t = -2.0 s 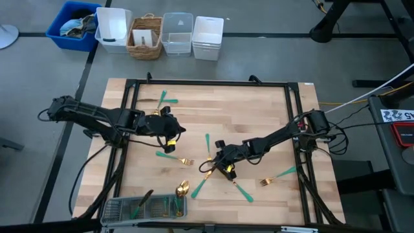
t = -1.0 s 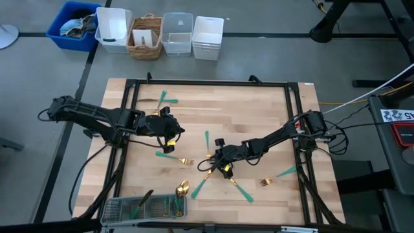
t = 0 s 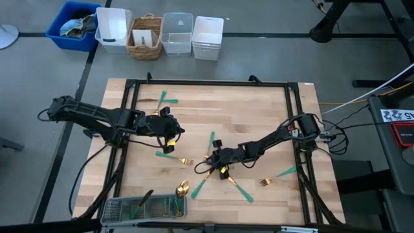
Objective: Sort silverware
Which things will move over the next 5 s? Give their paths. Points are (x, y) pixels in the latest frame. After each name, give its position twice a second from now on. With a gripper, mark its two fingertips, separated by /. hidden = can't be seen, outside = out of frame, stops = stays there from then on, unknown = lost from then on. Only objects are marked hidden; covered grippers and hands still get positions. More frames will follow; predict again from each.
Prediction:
robot's left gripper: (185, 131)/(185, 131) (185, 131)/(185, 132) (185, 131)/(185, 132) (185, 135)/(185, 135) (190, 148)/(190, 148) stops
robot's right gripper: (207, 163)/(206, 159) (206, 162)/(206, 158) (205, 161)/(204, 157) (204, 161)/(204, 157) (211, 156)/(210, 152) (208, 153)/(206, 150) (206, 152)/(204, 149) (209, 152)/(207, 148) (212, 152)/(212, 152) (211, 152)/(210, 150) (211, 152)/(209, 148)

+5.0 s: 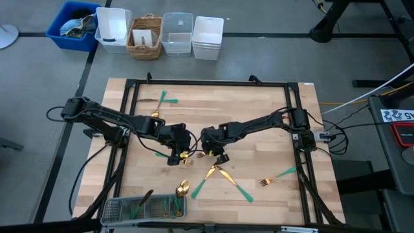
gold fork with green handle: (212, 150) (212, 150) (212, 150) (212, 150) (211, 150) (205, 143) (197, 122) (194, 108) (190, 104) stops
robot's left gripper: (190, 150)/(190, 150) (190, 150)/(190, 150) (190, 150)/(189, 150) (182, 143)/(182, 144) (182, 143)/(182, 143) (180, 137)/(180, 138) (167, 125)/(168, 125) (167, 120)/(168, 122) (173, 113)/(175, 119) (172, 107)/(176, 113) (171, 101)/(175, 106)
robot's right gripper: (211, 152)/(209, 148) (212, 155)/(211, 154) (212, 154)/(212, 154) (210, 152)/(210, 152) (211, 152)/(211, 152) (203, 144)/(203, 143) (195, 120)/(195, 120) (192, 106)/(192, 106) (188, 104)/(188, 103) stops

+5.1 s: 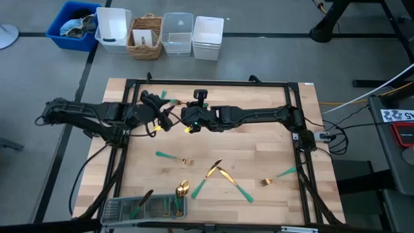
gold fork with green handle: (190, 104) (190, 104) (190, 104) (189, 104) (188, 104) (185, 101) (177, 123) (167, 150) (158, 178) (156, 191) (157, 197)
robot's left gripper: (170, 100)/(174, 105) (173, 98)/(176, 103) (176, 100)/(178, 103) (177, 101)/(177, 102) (176, 101)/(176, 101) (175, 100)/(175, 100) (158, 110)/(158, 110) (144, 137)/(144, 137) (152, 163)/(152, 163) (154, 175)/(154, 175) (156, 185)/(155, 186)
robot's right gripper: (188, 104)/(188, 103) (188, 104)/(188, 104) (188, 104)/(188, 104) (188, 104)/(188, 104) (188, 104)/(188, 104) (191, 105)/(191, 99) (216, 101)/(217, 94) (221, 109)/(222, 103) (220, 118)/(221, 111) (215, 135)/(215, 129) (212, 141)/(213, 136)

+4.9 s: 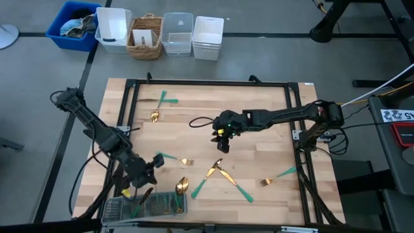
gold fork with green handle: (157, 195) (157, 203) (158, 204) (159, 206) stops
gold fork with green handle: (279, 176) (279, 176) (279, 176) (279, 176) (279, 176) (279, 176) (278, 175) (271, 168) (260, 156) (241, 133) (232, 123)
robot's left gripper: (157, 183)/(157, 183) (158, 192)/(158, 192) (160, 192)/(157, 193) (172, 166)/(171, 168) (184, 132)/(184, 133) (187, 122)/(187, 123) (190, 123)/(190, 124) (190, 123)/(190, 124) (192, 122)/(192, 123) (197, 119)/(197, 120) (210, 115)/(211, 121)
robot's right gripper: (211, 141)/(212, 135) (212, 141)/(213, 136) (212, 141)/(213, 136) (225, 155)/(225, 149) (258, 167)/(259, 161) (272, 181)/(272, 174) (276, 178)/(276, 172) (276, 176)/(276, 174) (260, 163)/(260, 163) (238, 129)/(238, 128) (225, 112)/(225, 111)

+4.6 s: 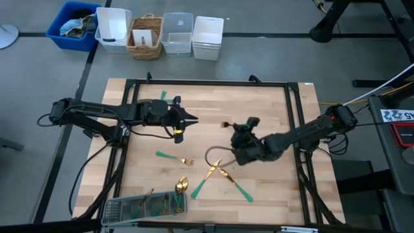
gold fork with green handle: (237, 128) (230, 121) (224, 116) (224, 115) (223, 115) (207, 117) (191, 131) (177, 163) (162, 194) (159, 202) (159, 206)
robot's left gripper: (198, 119)/(198, 121) (211, 112)/(213, 119) (213, 106)/(216, 111) (215, 103)/(217, 108) (216, 105)/(216, 105) (211, 103)/(211, 103) (178, 117)/(178, 117) (160, 151)/(160, 151) (169, 183)/(169, 183) (170, 190)/(170, 191) (172, 188)/(169, 192)
robot's right gripper: (234, 125)/(234, 124) (223, 111)/(224, 111) (220, 111)/(221, 111) (218, 112)/(219, 111) (218, 113)/(219, 112) (216, 115)/(219, 110) (221, 117)/(224, 112) (219, 125)/(221, 119) (218, 131)/(220, 126) (218, 138)/(218, 131) (220, 146)/(221, 140)

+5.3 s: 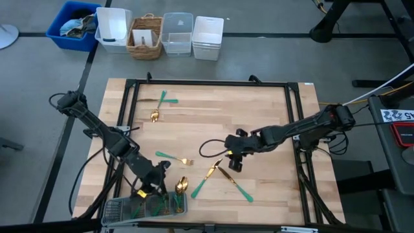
gold knife with green handle: (235, 184) (235, 184) (235, 184) (235, 184) (235, 179) (235, 175) (234, 174) (234, 173) (234, 172) stops
robot's left gripper: (166, 194)/(163, 198) (162, 193)/(158, 197) (178, 158)/(176, 163) (192, 125)/(193, 129) (198, 126)/(198, 130) stops
robot's right gripper: (226, 156)/(227, 151) (231, 166)/(233, 162) (236, 174)/(238, 169) (235, 186)/(237, 181) (233, 182)/(235, 177) (234, 173)/(234, 173) (233, 173)/(233, 172) (232, 175)/(233, 174) (232, 176)/(234, 170) (232, 173)/(233, 168) (231, 171)/(232, 168)

